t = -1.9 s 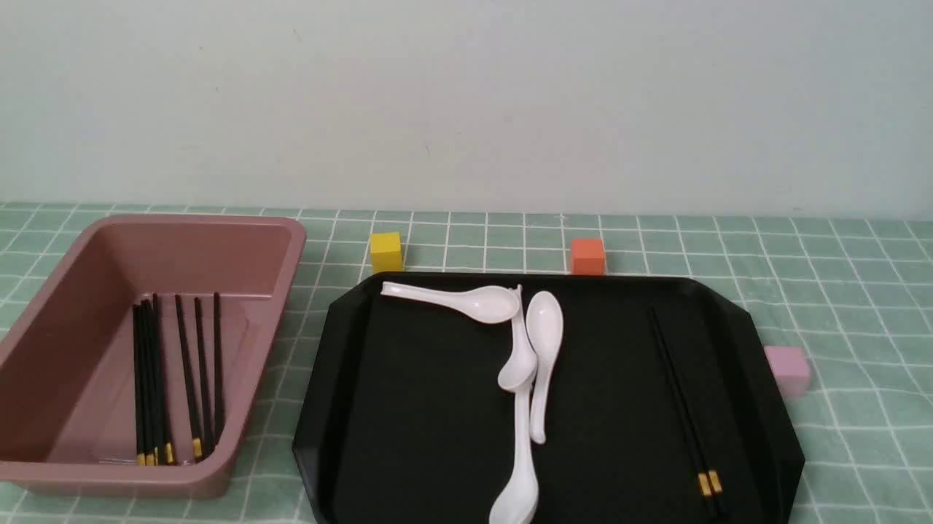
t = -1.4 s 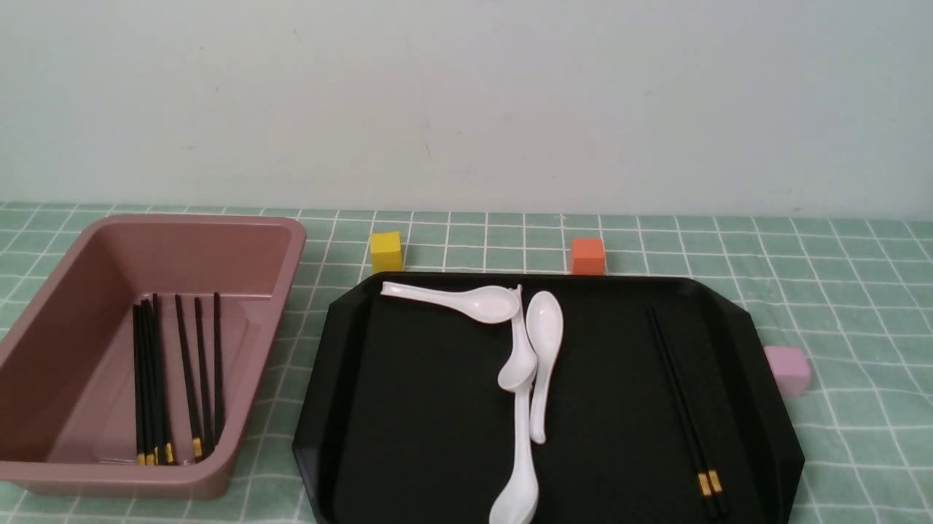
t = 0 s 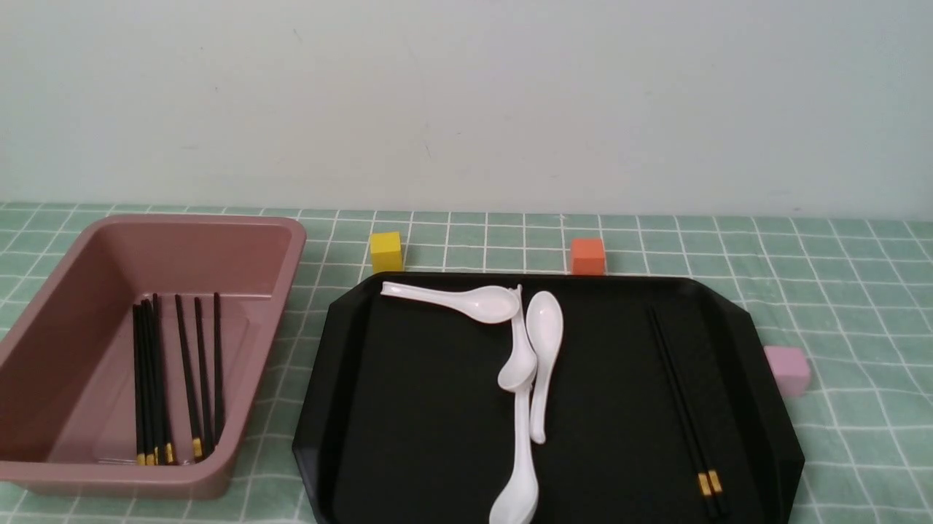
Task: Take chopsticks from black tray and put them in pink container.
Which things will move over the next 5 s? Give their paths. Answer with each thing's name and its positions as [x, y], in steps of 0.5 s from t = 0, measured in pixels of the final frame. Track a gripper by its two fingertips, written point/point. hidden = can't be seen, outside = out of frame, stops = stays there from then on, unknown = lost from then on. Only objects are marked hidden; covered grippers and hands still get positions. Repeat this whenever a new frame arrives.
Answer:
black chopstick with gold band: [681, 412] [681, 412] [681, 412] [681, 412] [681, 412] [681, 417] [580, 376] [327, 254] [167, 212] [148, 290] [128, 369]
black chopstick with gold band: [690, 412] [690, 412] [690, 412] [690, 412] [690, 412] [689, 417] [587, 375] [334, 253] [190, 215] [211, 300] [232, 386]
robot's right gripper: outside outside [924, 397]/[924, 397] [689, 470]/[715, 471] [690, 444]/[727, 440] [686, 462]/[719, 459] [701, 436]/[719, 435] [375, 250]/[393, 252] [152, 314]/[173, 313] [168, 382]/[206, 376] [313, 300]/[322, 296]

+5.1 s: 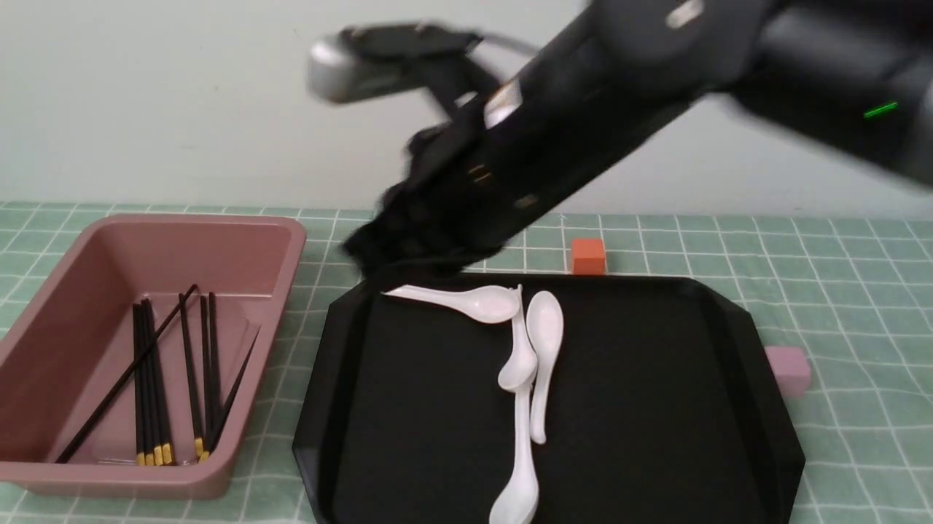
robot's right gripper: [378, 274]/[382, 272] [756, 110]/[757, 109] outside [869, 440]/[872, 437] [860, 455]/[863, 452] [864, 479]/[868, 475] outside outside stops

